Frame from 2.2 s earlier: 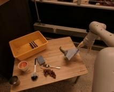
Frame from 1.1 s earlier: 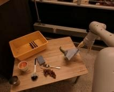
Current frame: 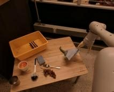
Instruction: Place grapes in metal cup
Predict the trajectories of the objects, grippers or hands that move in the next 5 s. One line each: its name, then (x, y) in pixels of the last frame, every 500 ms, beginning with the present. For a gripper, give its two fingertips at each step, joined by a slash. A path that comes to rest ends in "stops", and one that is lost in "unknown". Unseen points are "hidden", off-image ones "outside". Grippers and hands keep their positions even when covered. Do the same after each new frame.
robot's right gripper: (77, 49)/(87, 53) (77, 49)/(87, 53) (77, 50)/(86, 53) (65, 54)/(74, 55) (55, 58)/(65, 58) (53, 59)/(62, 57) (47, 64)/(54, 57) (46, 66)/(52, 58) (41, 70)/(46, 62) (41, 71)/(46, 63) (43, 72)/(48, 64)

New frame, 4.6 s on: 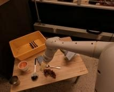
bunch of red grapes: (50, 73) (50, 73) (50, 73) (50, 73) (50, 73) (49, 73) (48, 73) (44, 70) (30, 68) (7, 72) (6, 72)
robot's right gripper: (41, 71)/(46, 63) (45, 73)/(50, 64) (48, 72)/(53, 63) (44, 72)/(47, 63) (43, 75)/(46, 66) (44, 74)/(46, 68) (43, 73)/(43, 73) (40, 70)/(41, 69) (27, 68)/(27, 67) (1, 73)/(1, 73) outside

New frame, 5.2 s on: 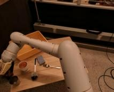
bunch of red grapes: (5, 72) (5, 72) (5, 72) (5, 73) (9, 76) (10, 77) (9, 77) (8, 78) (8, 78) (9, 78) (10, 78)
robot's right gripper: outside outside outside outside (2, 78)/(1, 78) (5, 79)/(5, 79) (3, 80)/(2, 79) outside (1, 81)/outside (2, 80)/(1, 80) (4, 82)/(3, 81)

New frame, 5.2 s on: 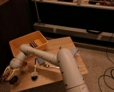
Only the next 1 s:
robot's right gripper: (4, 82)/(2, 81) (9, 84)/outside (11, 84)/outside

